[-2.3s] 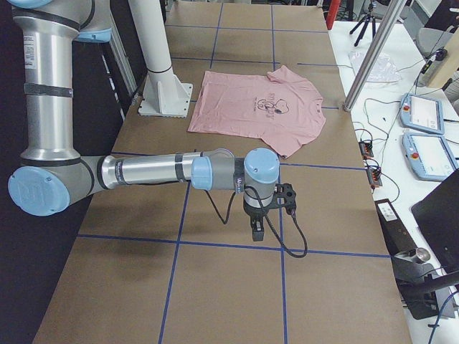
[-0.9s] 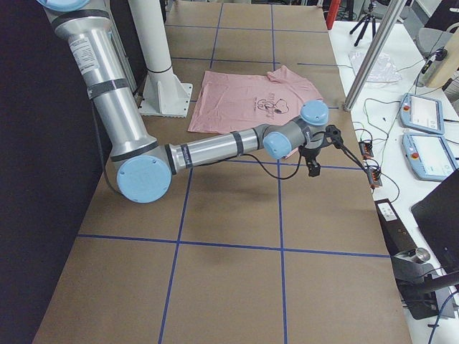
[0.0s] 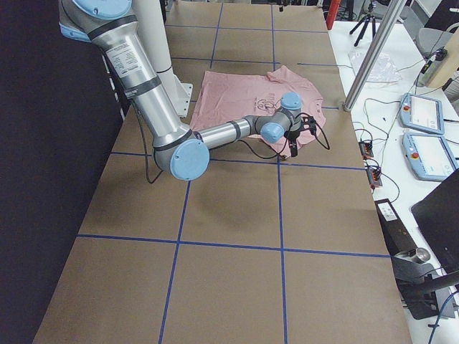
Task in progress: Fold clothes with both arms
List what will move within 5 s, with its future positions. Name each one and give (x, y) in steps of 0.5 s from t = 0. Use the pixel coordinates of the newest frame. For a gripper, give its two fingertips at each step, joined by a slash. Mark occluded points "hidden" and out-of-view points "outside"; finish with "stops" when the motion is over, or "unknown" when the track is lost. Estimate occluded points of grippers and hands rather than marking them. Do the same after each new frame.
robot's left gripper: (285, 8)/(281, 13) (285, 8)/(281, 13) (285, 8)/(281, 13) (285, 8)/(281, 13) (285, 8)/(281, 13) (285, 8)/(282, 13) (286, 15)/(283, 20) (284, 41)/(284, 48) (282, 59)/(284, 67) (282, 64)/(284, 71) (283, 66)/(284, 72)
robot's right gripper: (290, 141)/(293, 156) (286, 147)/(288, 161) (286, 152)/(287, 157) (288, 138)/(288, 139) (294, 113)/(294, 114) (295, 110)/(295, 111) (292, 105)/(294, 113) (283, 108)/(285, 121) (284, 116)/(286, 130) stops

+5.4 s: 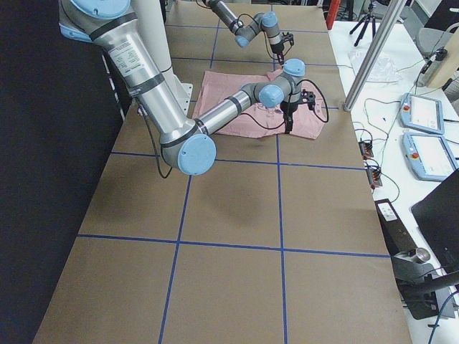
robot's left gripper: (284, 69)/(284, 69) (286, 68)/(286, 68) (288, 89)/(288, 89) (288, 94)/(288, 94) (283, 89)/(287, 94) (263, 69)/(266, 75) (251, 56)/(252, 62) stops
robot's right gripper: (285, 119)/(287, 133) (285, 120)/(287, 134) (285, 119)/(287, 134) (285, 119)/(287, 133) (280, 118)/(282, 132) (247, 118)/(246, 132) (209, 119)/(205, 133) (191, 122)/(187, 136) (192, 124)/(188, 137) stops

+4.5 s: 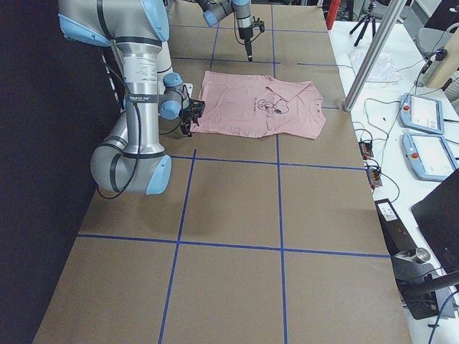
pink printed T-shirt: (257, 107) (257, 107) (258, 107) (258, 107) (258, 106) (258, 106) (258, 106) (258, 106) (258, 106) (255, 105) (244, 102)
robot's left gripper: (250, 56)/(250, 62) (250, 56)/(250, 62) (249, 56)/(250, 63) (247, 58)/(248, 65) (240, 61)/(242, 68) (215, 71)/(218, 78) (209, 70)/(212, 77) (208, 71)/(210, 78) (208, 74)/(209, 76) (208, 73)/(208, 74) (201, 65)/(201, 66)
robot's right gripper: (195, 124)/(190, 136) (194, 127)/(191, 136) (195, 128)/(192, 134) (194, 131)/(194, 131) (195, 128)/(195, 128) (196, 125)/(196, 125) (196, 124)/(196, 124) (196, 124)/(196, 124) (196, 124)/(196, 124) (197, 123)/(197, 123) (188, 114)/(188, 115)

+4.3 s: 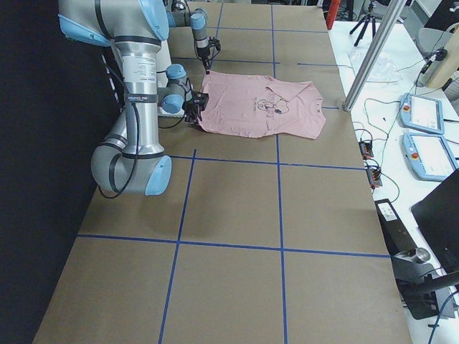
pink printed T-shirt: (258, 106) (247, 103) (236, 100) (234, 100) (240, 102) (246, 105) (249, 105) (252, 105) (254, 105) stops
robot's left gripper: (208, 74)/(208, 74) (204, 68)/(204, 68) (190, 57)/(190, 58) (182, 48)/(182, 48) (195, 50)/(195, 50) (223, 54)/(223, 54) (244, 55)/(244, 55) (259, 60)/(259, 60) (266, 64)/(266, 64) (269, 65)/(269, 65) (269, 66)/(269, 66)
robot's right gripper: (197, 123)/(197, 123) (194, 118)/(194, 118) (175, 104)/(175, 105) (171, 98)/(170, 98) (191, 99)/(191, 99) (218, 108)/(218, 108) (242, 109)/(242, 109) (259, 113)/(259, 113) (273, 124)/(273, 124) (279, 126)/(279, 126) (279, 121)/(279, 121)

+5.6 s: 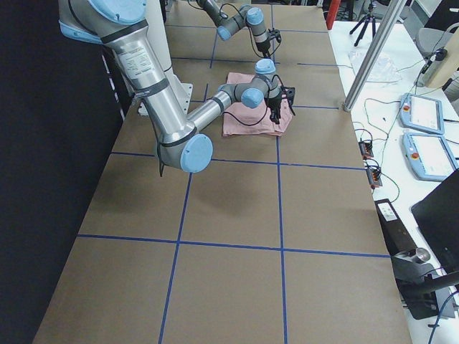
pink printed T-shirt: (256, 105) (256, 105) (256, 105) (256, 105) (256, 105) (246, 110) (236, 114) (225, 119) stops
robot's left gripper: (269, 64)/(270, 69) (268, 60)/(271, 69) (267, 57)/(271, 65) (266, 56)/(269, 63) (265, 55)/(269, 63) (265, 56)/(269, 63) (265, 56)/(269, 63) (264, 55)/(268, 63) (249, 63)/(254, 69) (225, 77)/(230, 84) (220, 80)/(226, 87)
robot's right gripper: (278, 119)/(277, 124) (267, 112)/(264, 126) (239, 121)/(236, 135) (229, 124)/(227, 137) (228, 130)/(227, 136) (227, 135)/(227, 135) (201, 135)/(201, 135) (176, 129)/(175, 131) (194, 110)/(190, 121) (215, 93)/(210, 108) (219, 89)/(214, 104)

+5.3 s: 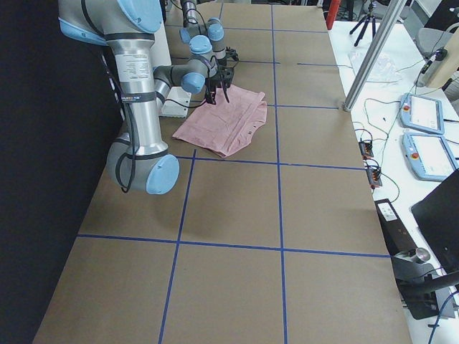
pink printed T-shirt: (224, 119) (224, 119) (225, 118) (232, 112) (243, 109) (254, 106) (262, 104) stops
robot's left gripper: (220, 80)/(225, 87) (223, 84)/(225, 86) (227, 83)/(227, 83) (249, 78)/(249, 78) (276, 74)/(276, 74) (291, 79)/(291, 79) (301, 83)/(301, 84) (300, 81)/(304, 86) (282, 75)/(287, 81) (245, 66)/(252, 72) (217, 75)/(225, 83)
robot's right gripper: (219, 89)/(215, 104) (220, 89)/(215, 104) (222, 89)/(217, 104) (224, 89)/(219, 104) (227, 89)/(221, 105) (229, 90)/(223, 105) (229, 90)/(223, 106) (230, 92)/(224, 107) stops

